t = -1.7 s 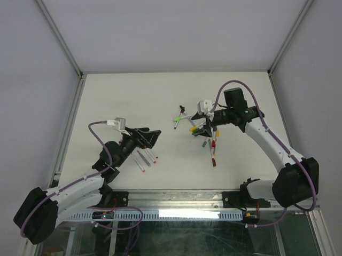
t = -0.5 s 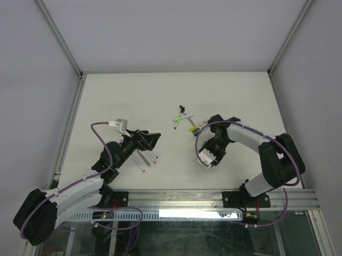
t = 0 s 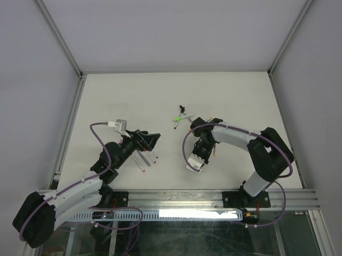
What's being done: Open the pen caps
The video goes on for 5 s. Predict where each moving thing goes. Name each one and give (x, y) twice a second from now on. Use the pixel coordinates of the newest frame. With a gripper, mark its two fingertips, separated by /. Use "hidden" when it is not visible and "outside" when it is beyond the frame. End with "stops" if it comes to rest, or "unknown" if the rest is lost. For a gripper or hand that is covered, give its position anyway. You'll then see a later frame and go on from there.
white pen body (brown marker): hidden hidden (200, 155) (198, 155) (189, 146) (183, 135) (180, 134) (180, 135) stops
brown pen cap: hidden (193, 162) (192, 162) (187, 161) (177, 147) (171, 129) (170, 126) (169, 127) stops
robot's left gripper: (147, 131)/(159, 134) (146, 131)/(158, 134) (147, 132)/(159, 135) (146, 133)/(158, 136) (149, 131)/(155, 136) (155, 129)/(158, 129) (165, 124)/(169, 122) (169, 122)/(170, 121) (169, 123)/(170, 122) (169, 122)/(170, 122) (168, 126)/(171, 126)
robot's right gripper: (198, 161)/(195, 160) (199, 159)/(196, 156) (202, 156)/(200, 155) (197, 156)/(197, 156) (188, 147)/(188, 147) (179, 130)/(179, 130) (178, 132)/(178, 132) (177, 133)/(177, 133) (176, 137)/(177, 132) (175, 140)/(176, 137) (175, 139)/(175, 139)

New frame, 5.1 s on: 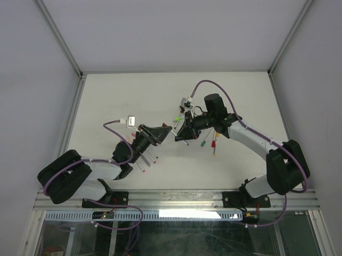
white pen body (brown marker): (178, 136) (178, 136) (178, 136) (175, 138) (172, 140) (167, 142) (165, 145) (163, 147) stops
brown pen cap: (166, 126) (166, 126) (166, 126) (151, 120) (135, 113) (127, 116) (130, 123) (132, 127) (133, 127) (134, 127) hidden
robot's left gripper: (169, 126)/(171, 126) (168, 125)/(170, 125) (168, 125)/(169, 125) (169, 125)/(169, 125) (129, 90)/(129, 90) (129, 117)/(129, 117) (132, 125)/(132, 125) (133, 127)/(134, 127) (134, 128)/(134, 128) (137, 127)/(137, 126) (148, 125)/(148, 124)
robot's right gripper: (175, 139)/(175, 138) (175, 138)/(175, 138) (175, 138)/(175, 138) (175, 138)/(175, 138) (173, 142)/(173, 142) (165, 146)/(165, 146) (162, 150)/(163, 149) (162, 151)/(164, 149) (162, 151)/(165, 148) (166, 137)/(169, 135) (178, 127)/(180, 124)

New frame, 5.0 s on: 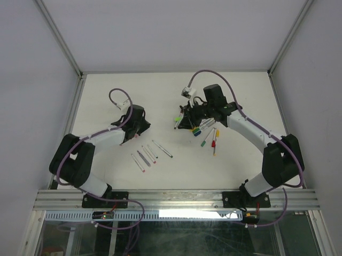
robot's left gripper: (148, 125)/(149, 124) (147, 129)/(149, 128) (146, 130)/(150, 127) (146, 127)/(150, 124) (148, 127)/(160, 127) (149, 128)/(159, 131) (151, 128)/(164, 131) stops
robot's right gripper: (178, 127)/(180, 124) (181, 126)/(183, 123) (182, 126)/(184, 123) (182, 126)/(184, 124) (185, 133)/(185, 128) (197, 147)/(191, 135) (203, 143)/(197, 133) (205, 142)/(200, 134) (208, 142)/(204, 136) (209, 142)/(206, 138) (206, 142)/(204, 140)

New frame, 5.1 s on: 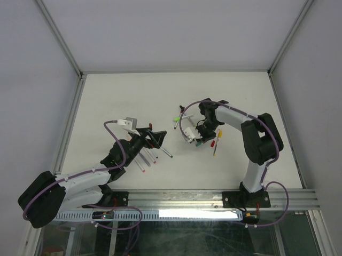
white pen body (green marker): (206, 138) (197, 148) (194, 150) (194, 151) (194, 151) (194, 151) (193, 148) (188, 138) (183, 132) (181, 134) (180, 135)
green pen cap: (198, 144) (188, 154) (186, 156) (185, 156) (185, 156) (185, 156) (184, 153) (178, 137) (173, 126) (171, 127) (169, 128)
robot's left gripper: (151, 128)/(165, 131) (146, 128)/(160, 130) (145, 129)/(159, 130) (145, 129)/(159, 130) (144, 128)/(158, 129) (144, 128)/(158, 129) (143, 126)/(155, 128) (150, 127)/(159, 130) (161, 126)/(167, 127) (168, 124)/(171, 124) (170, 123)/(170, 123)
robot's right gripper: (203, 143)/(202, 141) (193, 152)/(192, 151) (191, 156)/(189, 152) (193, 154)/(191, 150) (193, 153)/(192, 152) (192, 153)/(191, 152) (191, 151)/(191, 150) (186, 136)/(185, 135) (179, 130)/(179, 129) (175, 132)/(175, 131) (174, 132)/(174, 131)

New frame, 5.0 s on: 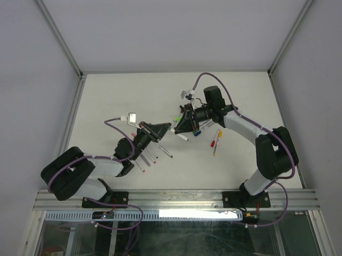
white pen body (green marker): (180, 135) (177, 132) (171, 128) (170, 129) (168, 135) (168, 138) (168, 141) (168, 144) stops
green pen cap: (169, 128) (166, 126) (154, 118) (126, 102) (132, 121) (132, 124) (135, 126) (138, 127) hidden hidden hidden
robot's left gripper: (170, 123)/(170, 123) (167, 120)/(168, 120) (148, 107)/(148, 107) (125, 100)/(125, 100) (131, 117)/(131, 117) (131, 121)/(132, 121) (132, 122)/(133, 122) (141, 124)/(141, 123) (152, 120)/(153, 119) (163, 121)/(164, 120) (159, 124)/(160, 123)
robot's right gripper: (174, 132)/(174, 131) (171, 138)/(171, 134) (169, 137)/(168, 136) (168, 138)/(169, 137) (169, 142)/(170, 141) (170, 145)/(171, 144) (169, 146)/(172, 143) (170, 137)/(174, 133) (178, 122)/(181, 118) (179, 121)/(182, 117) (180, 120)/(184, 116)

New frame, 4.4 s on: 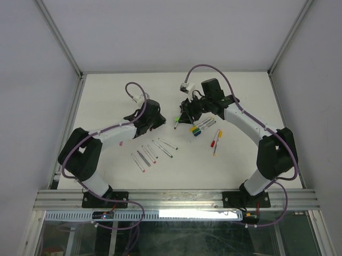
white pen with red cap: (215, 138) (215, 138) (215, 138) (215, 138) (215, 138) (215, 138) (215, 138) (214, 138) (207, 136) (199, 135) (191, 133)
robot's left gripper: (163, 120)/(164, 119) (159, 123)/(161, 123) (156, 127)/(158, 126) (154, 128)/(157, 126) (155, 118)/(160, 116) (153, 124)/(165, 127) (157, 127)/(168, 134) (155, 126)/(167, 131) (155, 125)/(167, 131) (153, 127)/(164, 131) (156, 127)/(162, 126)
robot's right gripper: (179, 121)/(182, 117) (180, 120)/(183, 116) (181, 119)/(184, 115) (181, 118)/(184, 115) (183, 121)/(185, 115) (199, 140)/(195, 125) (215, 141)/(210, 134) (216, 140)/(213, 136) (213, 137)/(212, 137) (202, 139)/(202, 139) (190, 132)/(190, 132)

